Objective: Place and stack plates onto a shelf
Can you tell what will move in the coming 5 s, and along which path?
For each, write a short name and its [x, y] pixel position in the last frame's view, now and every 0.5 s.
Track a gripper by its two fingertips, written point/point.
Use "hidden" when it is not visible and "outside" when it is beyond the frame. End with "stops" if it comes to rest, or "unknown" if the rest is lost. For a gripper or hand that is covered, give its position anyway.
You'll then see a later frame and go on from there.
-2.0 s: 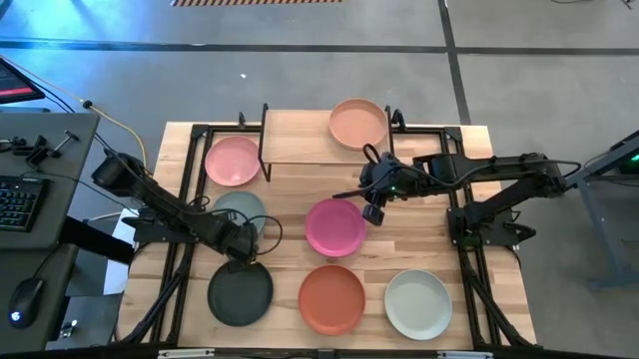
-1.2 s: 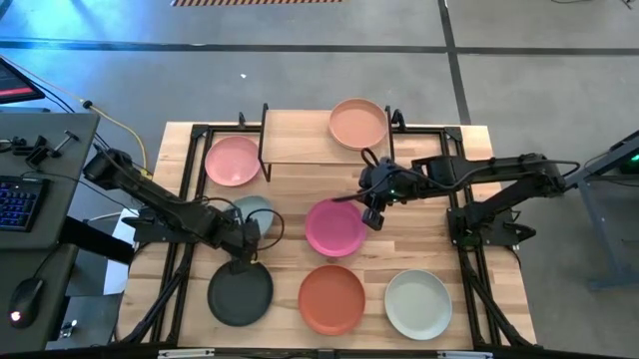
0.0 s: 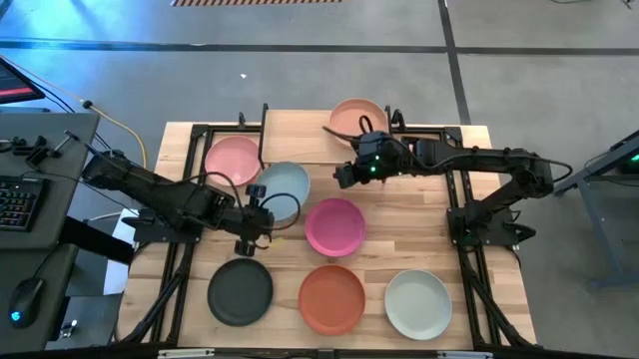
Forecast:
blue-grey plate: [282, 191] [291, 173] [295, 162] [294, 157] [293, 155] [295, 153] stops
robot's left gripper: [271, 220]/[271, 220] [278, 201]/[278, 201] [282, 190]/[282, 190] [282, 188]/[282, 188] [282, 185]/[282, 185] [283, 183]/[283, 183] [284, 182]/[284, 182] [285, 182]/[285, 182] [292, 181]/[292, 181] stops
robot's right gripper: [334, 176]/[337, 175] [330, 149]/[333, 148] [329, 146]/[332, 146] [327, 145]/[329, 144] [320, 145]/[323, 145] [325, 148]/[328, 147] stops

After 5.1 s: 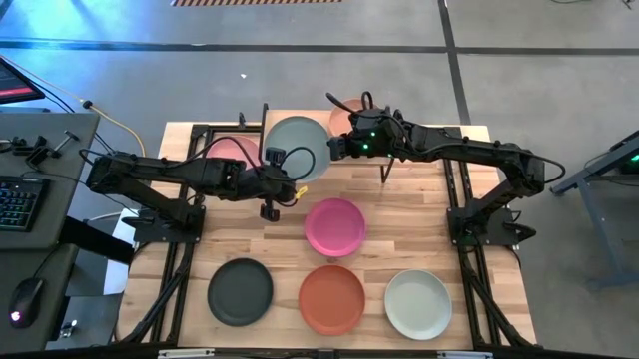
blue-grey plate: [298, 150] [299, 151] [301, 152] [321, 137] [342, 123] [353, 118] [356, 118] [359, 119] [360, 121] stops
robot's left gripper: [295, 179]/[295, 181] [295, 178]/[295, 185] [296, 176]/[295, 187] [295, 174]/[294, 185] [293, 170]/[293, 181] [289, 157]/[291, 168] [285, 150]/[290, 159] stops
robot's right gripper: [329, 144]/[329, 144] [329, 143]/[329, 143] [331, 140]/[332, 140] [341, 130]/[341, 130] [369, 113]/[369, 113] [387, 103]/[387, 103] [386, 106]/[386, 106] [384, 107]/[384, 107] stops

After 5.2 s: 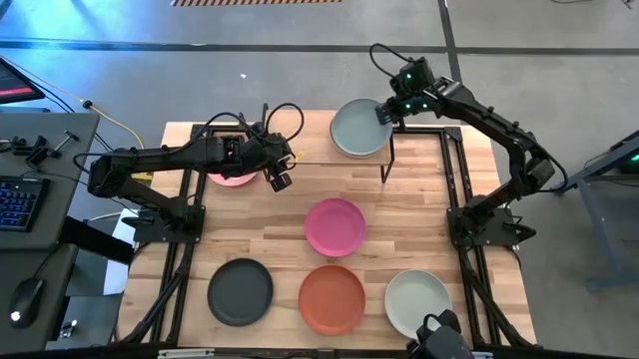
terracotta plate: [332, 299] [332, 299] [332, 299] [332, 299] [332, 299] [332, 299] [332, 299] [332, 299] [332, 299] [332, 299] [343, 308]
robot's left gripper: [285, 148]/[289, 157] [285, 148]/[289, 157] [284, 148]/[289, 157] [284, 148]/[289, 157] [284, 148]/[289, 157] [287, 146]/[291, 156] [295, 165]/[298, 175] [296, 190]/[299, 200] [290, 194]/[293, 204] stops
robot's right gripper: [383, 108]/[383, 108] [383, 108]/[383, 108] [376, 111]/[383, 109] [382, 117]/[389, 113] [374, 160]/[380, 155] [366, 202]/[373, 196] [358, 242]/[365, 234] [358, 272]/[363, 263] [356, 284]/[361, 274] [356, 284]/[361, 275] [362, 284]/[363, 283]

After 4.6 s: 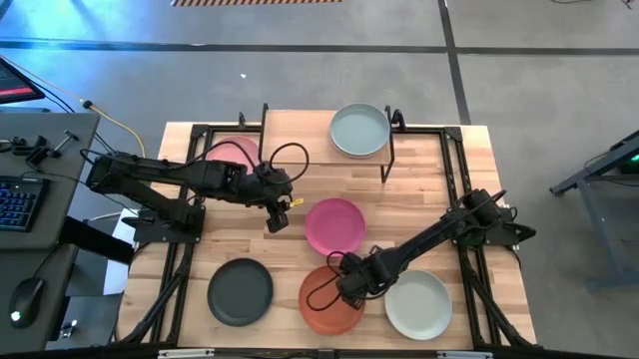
terracotta plate: [332, 299] [346, 310] [349, 289] [353, 278] [356, 251] [359, 194] [359, 139] [359, 118] stops
robot's left gripper: [290, 194]/[293, 204] [290, 194]/[293, 204] [290, 194]/[293, 204] [290, 194]/[292, 204] [289, 185]/[292, 195] [286, 171]/[291, 180] [284, 161]/[289, 169] [281, 154]/[287, 162] stops
robot's right gripper: [357, 283]/[361, 276] [364, 283]/[364, 283] [366, 262]/[366, 262] [370, 254]/[370, 254] [378, 226]/[378, 226] [384, 174]/[384, 174] [387, 127]/[387, 127] [389, 102]/[389, 102] stops

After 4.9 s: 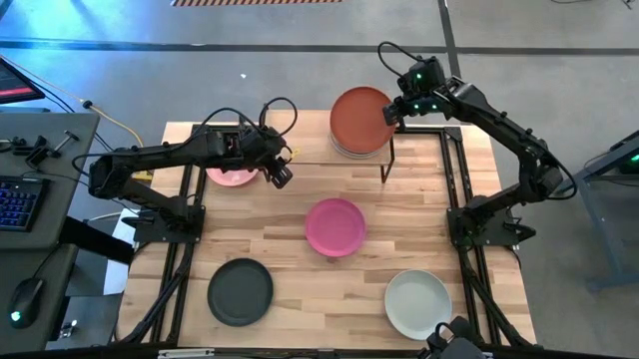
terracotta plate: [361, 120] [359, 125] [360, 129] stops
robot's left gripper: [280, 153]/[286, 160] [280, 153]/[286, 160] [280, 153]/[286, 160] [280, 153]/[286, 160] [280, 153]/[286, 160] [280, 153]/[286, 160] [283, 151]/[289, 159] [267, 167]/[272, 175] [242, 179]/[246, 188] [230, 187]/[234, 195] [230, 186]/[235, 194]

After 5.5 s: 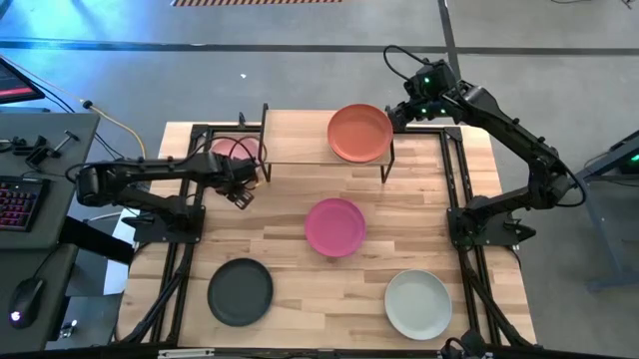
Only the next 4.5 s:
light pink plate: [236, 160] [236, 159] [236, 159] [238, 158] [232, 154] [224, 149] [232, 117] [241, 85] [265, 85] [300, 108]
robot's left gripper: [228, 186]/[235, 192] [227, 182]/[234, 188] [229, 183]/[235, 189] [231, 185]/[234, 188] [233, 183]/[234, 184] [239, 168]/[239, 168] [235, 152]/[235, 152] [242, 116]/[242, 116] [272, 114]/[272, 114] [288, 133]/[288, 133]

